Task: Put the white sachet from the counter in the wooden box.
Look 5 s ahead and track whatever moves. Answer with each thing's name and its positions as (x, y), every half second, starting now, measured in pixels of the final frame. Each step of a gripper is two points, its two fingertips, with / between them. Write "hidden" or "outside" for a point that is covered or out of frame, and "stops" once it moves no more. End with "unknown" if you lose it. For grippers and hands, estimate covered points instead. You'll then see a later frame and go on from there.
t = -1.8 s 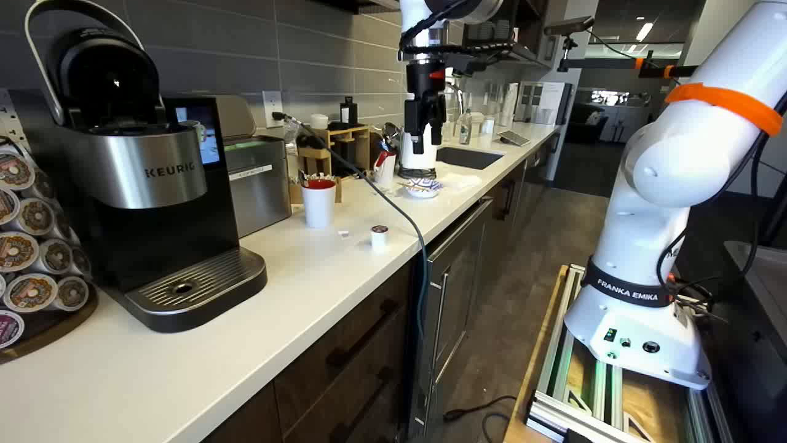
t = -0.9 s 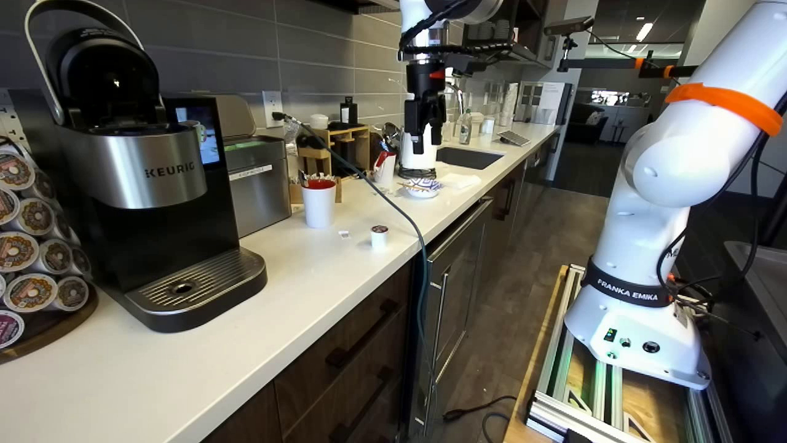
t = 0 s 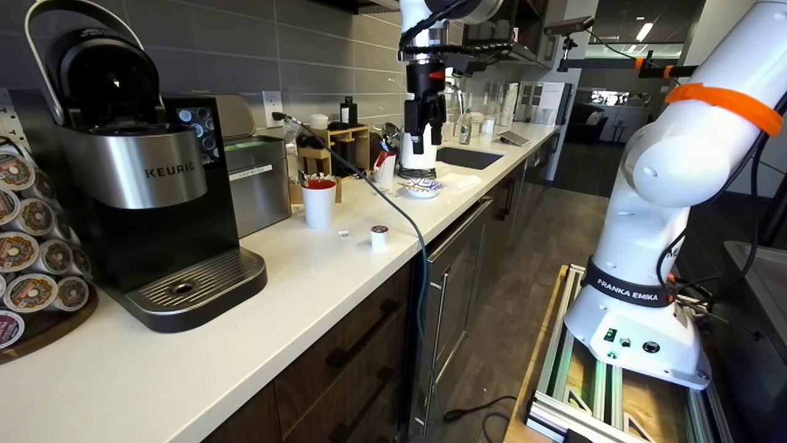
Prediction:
gripper: (435, 145)/(419, 154) (435, 145)/(419, 154) (435, 145)/(418, 153) (412, 142)/(391, 143) (403, 141)/(381, 141) (367, 165)/(339, 168) (367, 187)/(337, 195) (360, 208)/(331, 218) (358, 224)/(330, 234) stops

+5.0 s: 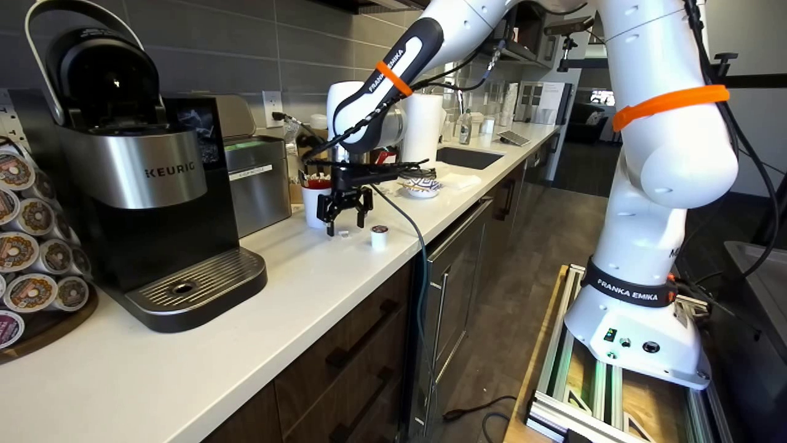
small white sachet: (343, 233) (343, 233) (345, 233) (347, 233) (361, 214) (361, 181) (347, 162) (329, 146) (317, 143) (307, 157) (307, 166)
gripper: (359, 227)/(332, 235) (361, 226)/(334, 234) (354, 232)/(341, 236) (347, 233)/(347, 233) (360, 214)/(360, 214) (363, 176)/(362, 176) (343, 151)/(343, 151) (333, 144)/(333, 144) (311, 132)/(310, 132) (308, 156)/(308, 156) (305, 161)/(305, 161)

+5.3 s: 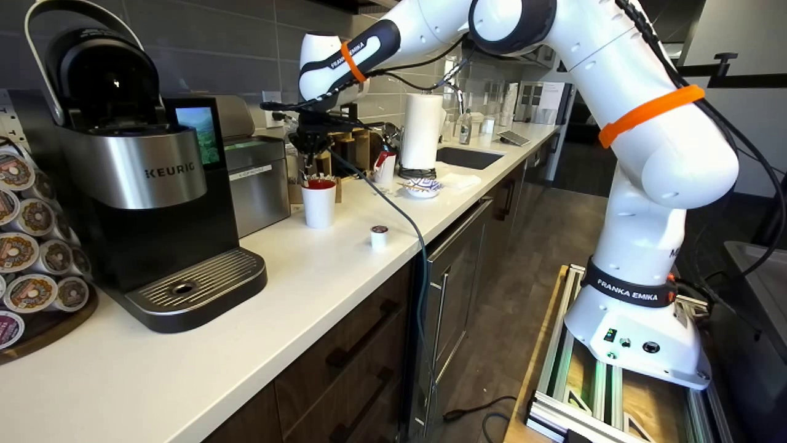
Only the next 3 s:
gripper: (310, 163)/(309, 163) (313, 164)/(313, 164) (322, 173)/(321, 173) (327, 170)/(311, 173) (329, 164)/(302, 167) (343, 156)/(320, 155) (359, 149)/(343, 144)

